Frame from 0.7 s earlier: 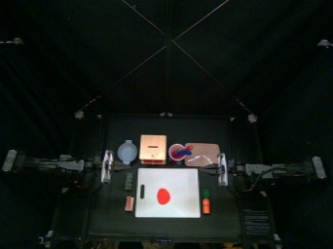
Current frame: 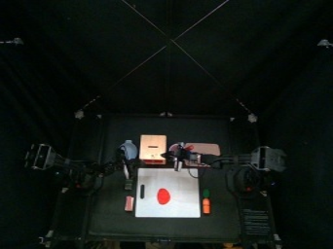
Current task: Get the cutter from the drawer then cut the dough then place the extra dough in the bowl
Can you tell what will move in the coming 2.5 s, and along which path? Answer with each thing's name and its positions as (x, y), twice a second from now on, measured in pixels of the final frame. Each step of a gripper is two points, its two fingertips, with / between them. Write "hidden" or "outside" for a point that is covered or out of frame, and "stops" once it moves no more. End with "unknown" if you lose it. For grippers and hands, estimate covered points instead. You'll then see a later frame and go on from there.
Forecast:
robot's left gripper: (144, 161)/(145, 162) (150, 164)/(155, 166) (150, 162)/(156, 162) (152, 160)/(158, 159) (153, 165)/(157, 165) (152, 174)/(157, 175)
robot's right gripper: (158, 155)/(158, 155) (147, 151)/(147, 151) stops

